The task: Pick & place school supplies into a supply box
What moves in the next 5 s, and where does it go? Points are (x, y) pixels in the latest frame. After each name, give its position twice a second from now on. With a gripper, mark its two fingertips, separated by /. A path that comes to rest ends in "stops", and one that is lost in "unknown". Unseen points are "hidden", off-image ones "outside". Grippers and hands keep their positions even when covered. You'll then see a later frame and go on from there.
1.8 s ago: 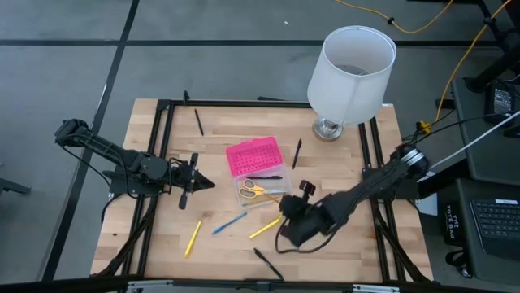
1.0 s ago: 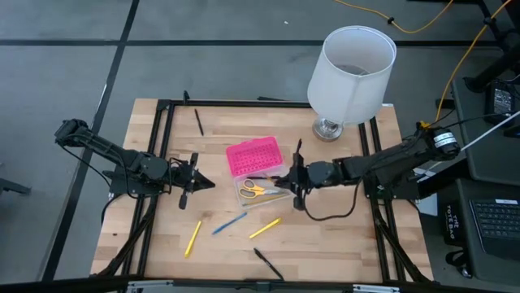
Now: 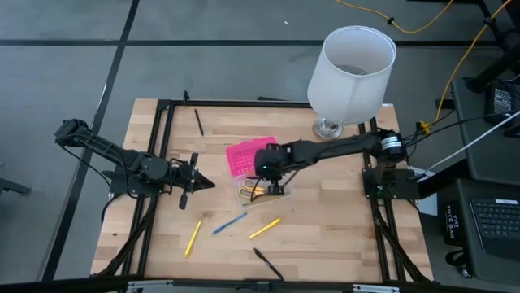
robot's left gripper: (215, 186)/(215, 186) (215, 186)/(215, 186) (215, 186)/(215, 186) (215, 186)/(215, 186) (215, 184)/(215, 184) (216, 183)/(216, 183) (216, 177)/(216, 177) (221, 186)/(221, 186) (215, 200)/(215, 200) (205, 211)/(205, 211) (190, 229)/(190, 229)
robot's right gripper: (265, 175)/(265, 174) (267, 182)/(267, 181) (268, 183)/(268, 182) (268, 184)/(268, 182) (268, 184)/(268, 181) (268, 175)/(268, 172) (279, 172)/(279, 171) (278, 169)/(279, 167) (278, 162)/(279, 160) (277, 173)/(277, 171) (277, 186)/(277, 184)

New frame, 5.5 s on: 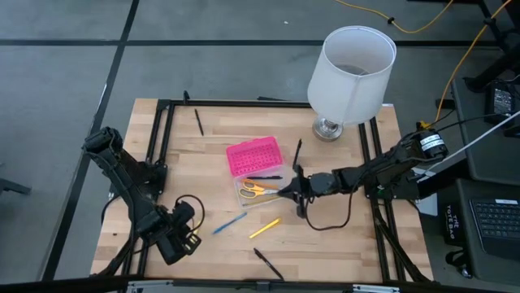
yellow marker: (193, 238) (193, 238) (193, 238) (193, 238) (193, 238) (193, 237) (197, 233) (203, 225) (216, 211) (235, 211) (248, 203)
robot's left gripper: (186, 231)/(186, 231) (181, 234)/(183, 236) (186, 237)/(193, 242) (192, 240)/(198, 244) (191, 239)/(197, 244) (190, 239)/(196, 243) (192, 239)/(193, 240) (203, 224)/(204, 225) (212, 211)/(213, 212) (237, 211)/(237, 212) (250, 201)/(250, 202)

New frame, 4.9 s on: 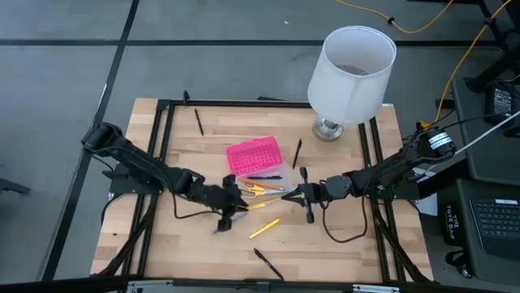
yellow marker: (247, 208) (249, 190) (250, 189) (251, 188) (262, 190) stops
robot's left gripper: (248, 207)/(248, 208) (251, 189)/(251, 190) (252, 182)/(252, 183) (254, 186)/(254, 188) (253, 184)/(254, 188) (245, 182)/(245, 184) (233, 189)/(233, 189) (230, 192)/(230, 192) stops
robot's right gripper: (282, 199)/(282, 198) (281, 195)/(281, 193) (281, 195)/(281, 193) (281, 194)/(281, 192) (281, 194)/(281, 192) (281, 194)/(281, 192) (281, 194)/(281, 192) (282, 181)/(282, 180) (291, 163)/(292, 163) (296, 154)/(296, 154) (297, 154)/(297, 154)

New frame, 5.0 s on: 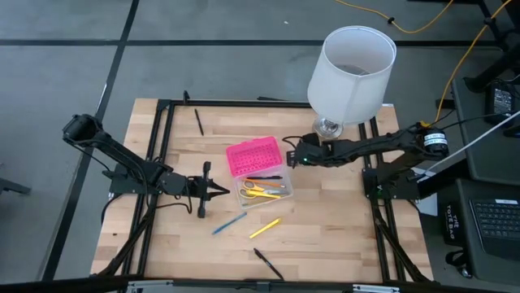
black pen: (297, 154) (297, 154) (297, 154) (297, 154) (297, 154) (297, 153) (302, 154) (302, 155) (302, 158) (301, 165) (298, 181)
robot's right gripper: (297, 154)/(297, 154) (297, 148)/(297, 147) (297, 148)/(298, 148) (295, 148)/(301, 147) (296, 154)/(301, 154) (294, 152)/(300, 152) (302, 154)/(307, 154) (303, 156)/(305, 156) (305, 156)/(306, 155) (302, 167)/(303, 166) (294, 181)/(294, 179)

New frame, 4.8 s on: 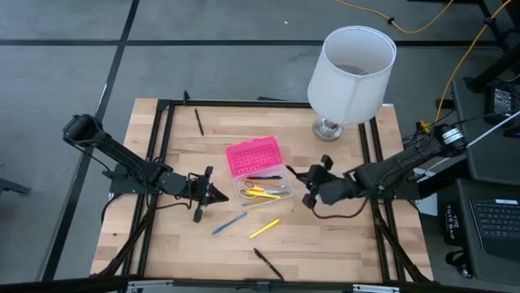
black pen: (298, 177) (298, 189) (298, 190) (297, 184) (279, 181) (266, 181) (263, 184) (266, 186) stops
robot's left gripper: (229, 200)/(229, 200) (229, 199)/(229, 199) (229, 199)/(229, 199) (229, 197)/(229, 197) (230, 189)/(230, 189) (230, 189)/(230, 189) (230, 189)/(230, 189) (230, 189)/(230, 189) (230, 185)/(230, 185) (230, 185)/(230, 185) (226, 155)/(227, 156)
robot's right gripper: (297, 177)/(298, 175) (293, 188)/(293, 186) (291, 189)/(291, 187) (290, 184)/(289, 182) (281, 181)/(281, 179) (267, 182)/(266, 180) (265, 187)/(265, 185) (266, 188)/(265, 184) (274, 183)/(273, 179) (286, 169)/(286, 169) (288, 170)/(288, 167)

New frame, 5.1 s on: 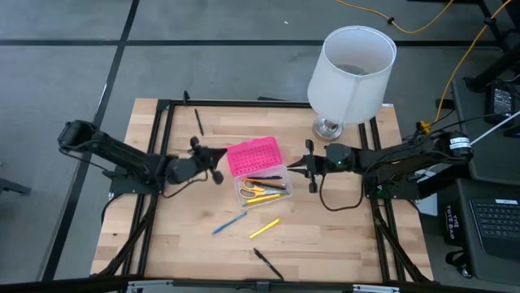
robot's left gripper: (227, 150)/(227, 150) (212, 125)/(212, 125) (202, 113)/(202, 113) (194, 110)/(195, 110) (192, 113)/(198, 113) (195, 122)/(201, 122) (197, 122)/(203, 122) (195, 120)/(201, 120) (195, 121)/(201, 121) stops

